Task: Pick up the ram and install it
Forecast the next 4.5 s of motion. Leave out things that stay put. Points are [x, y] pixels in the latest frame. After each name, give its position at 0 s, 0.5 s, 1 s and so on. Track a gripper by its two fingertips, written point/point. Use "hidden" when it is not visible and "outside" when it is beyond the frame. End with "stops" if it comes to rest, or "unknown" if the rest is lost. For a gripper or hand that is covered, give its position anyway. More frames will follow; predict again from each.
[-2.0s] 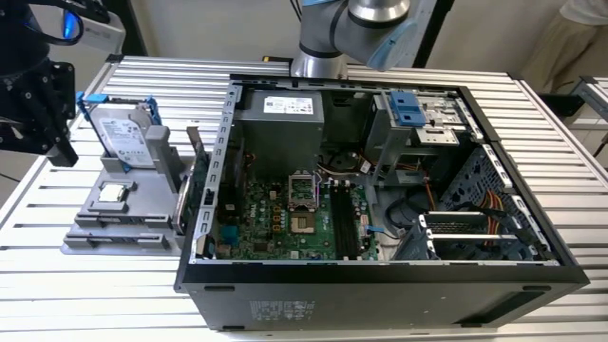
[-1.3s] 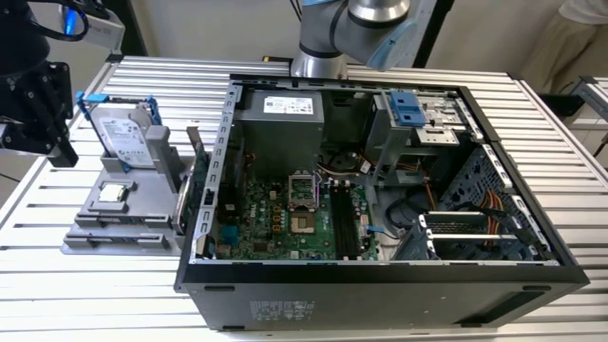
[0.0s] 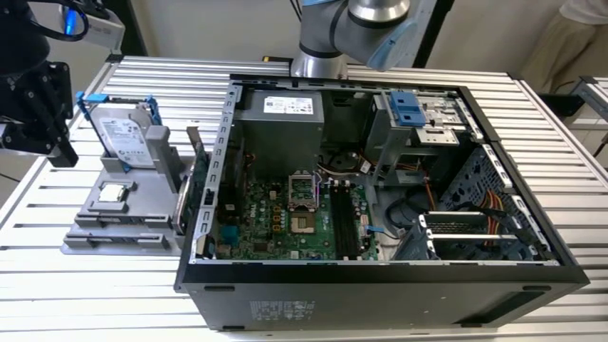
gripper: [68, 163]/[68, 163] [68, 163]/[68, 163] [77, 129]/[47, 185] [77, 129]/[47, 185] [77, 129]/[47, 185] [78, 129]/[47, 186] [79, 131]/[48, 187] [80, 133]/[49, 189] stops

